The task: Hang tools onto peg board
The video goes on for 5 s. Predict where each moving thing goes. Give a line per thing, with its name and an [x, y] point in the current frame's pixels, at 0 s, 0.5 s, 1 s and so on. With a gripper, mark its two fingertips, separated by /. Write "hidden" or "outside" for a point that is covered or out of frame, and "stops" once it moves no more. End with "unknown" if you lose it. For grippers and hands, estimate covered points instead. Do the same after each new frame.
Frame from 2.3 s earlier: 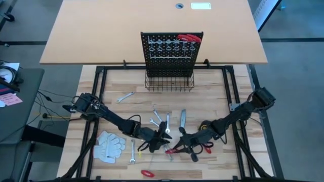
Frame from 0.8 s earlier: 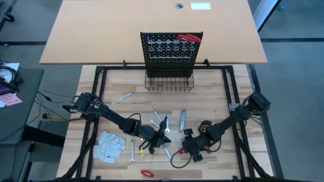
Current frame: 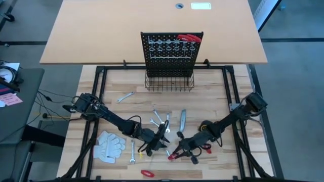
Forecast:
red T-handle hex key: [172, 156] [170, 151] [168, 146] [168, 143] [171, 140] [172, 136] [172, 136] [172, 138] stops
robot's left gripper: [169, 143]/[167, 147] [170, 146]/[169, 149] [169, 147]/[169, 148] [172, 146]/[172, 146] [175, 143]/[175, 143] [177, 139]/[177, 139] [177, 138]/[177, 138] [177, 140]/[177, 140] [176, 141]/[176, 141] stops
robot's right gripper: [174, 157]/[172, 154] [170, 151]/[169, 148] [167, 145]/[167, 143] [174, 139]/[174, 137] [181, 145]/[180, 139] [177, 142]/[178, 136] [176, 136]/[177, 134] [180, 141]/[182, 138] [177, 139]/[179, 135] [175, 136]/[177, 132] [173, 136]/[175, 131]

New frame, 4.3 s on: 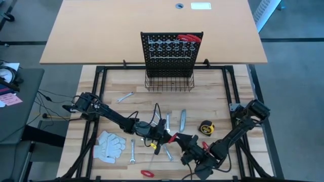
red T-handle hex key: [172, 139] [172, 139] [172, 140] [171, 140] [173, 138] [176, 129] [169, 125] [162, 128] [162, 128] [163, 126] [163, 124]
robot's left gripper: [176, 141]/[176, 141] [176, 143]/[176, 143] [176, 143]/[176, 143] [176, 143]/[176, 143] [174, 138]/[173, 141] [160, 122]/[160, 126] [156, 125]/[156, 129] [163, 127]/[162, 131] [162, 130]/[162, 130] [163, 128]/[163, 128] [163, 125]/[163, 125]
robot's right gripper: [175, 138]/[177, 133] [174, 136]/[175, 131] [173, 136]/[175, 131] [172, 137]/[173, 134] [172, 136]/[173, 134] [177, 125]/[178, 124] [172, 128]/[172, 126] [165, 131]/[165, 129] [164, 131]/[164, 128] [172, 121]/[173, 116] [172, 139]/[171, 134]

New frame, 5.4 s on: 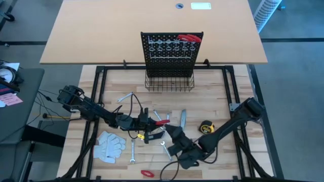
red T-handle hex key: [163, 123] [163, 120] [162, 122] [161, 124] [163, 122] [170, 100] [181, 48] [184, 26] [185, 21] [184, 23] [183, 25]
robot's left gripper: [163, 124]/[163, 124] [163, 123]/[163, 123] [163, 125]/[163, 125] [163, 125]/[163, 125] [163, 125]/[163, 126] [149, 120]/[150, 125] [153, 124]/[153, 129] [154, 119]/[154, 125] stops
robot's right gripper: [166, 128]/[165, 124] [166, 120]/[165, 118] [167, 120]/[168, 116] [163, 119]/[164, 115] [164, 120]/[164, 118] [174, 103]/[175, 100] [192, 36]/[194, 32] [190, 25]/[192, 21] [191, 19]/[193, 15] [188, 24]/[190, 20] [188, 23]/[190, 19]

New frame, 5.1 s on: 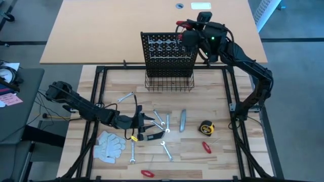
red T-handle hex key: [183, 25] [181, 30] [179, 35] [177, 38] stops
robot's right gripper: [187, 25]/[188, 21] [182, 31]/[183, 27] [182, 35]/[182, 31] [178, 40]/[179, 32] [181, 40]/[182, 34] [176, 44]/[176, 42] [171, 46]/[171, 45] [180, 44]/[180, 43] [188, 70]/[188, 69] [193, 134]/[193, 134] [214, 148]/[214, 143]

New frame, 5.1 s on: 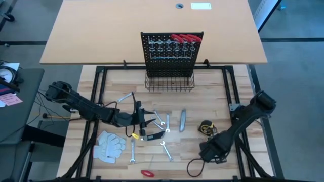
red T-handle hex key: hidden hidden [182, 144] [181, 145] hidden [176, 147] [177, 149] [176, 150] stops
robot's right gripper: [216, 148]/[214, 143] [209, 147]/[208, 144] [188, 148]/[189, 145] [190, 150]/[185, 144] [182, 142]/[177, 139] [180, 143]/[176, 139] [179, 144]/[174, 142] [177, 145]/[173, 143] [178, 146]/[174, 143] [184, 145]/[182, 142] [180, 150]/[172, 147]

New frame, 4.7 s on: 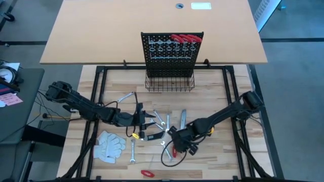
red T-handle hex key: [176, 151] [175, 152] hidden [171, 145] [171, 145] [171, 145] [170, 144] [169, 144] [169, 142] [172, 119] [177, 68]
robot's right gripper: [179, 149]/[174, 144] [178, 152]/[171, 150] [176, 146]/[171, 144] [175, 140]/[173, 137] [175, 149]/[173, 146] [173, 145]/[171, 142] [176, 144]/[170, 137] [173, 146]/[168, 141] [172, 143]/[170, 140] [173, 126]/[172, 123] [179, 66]/[182, 63]

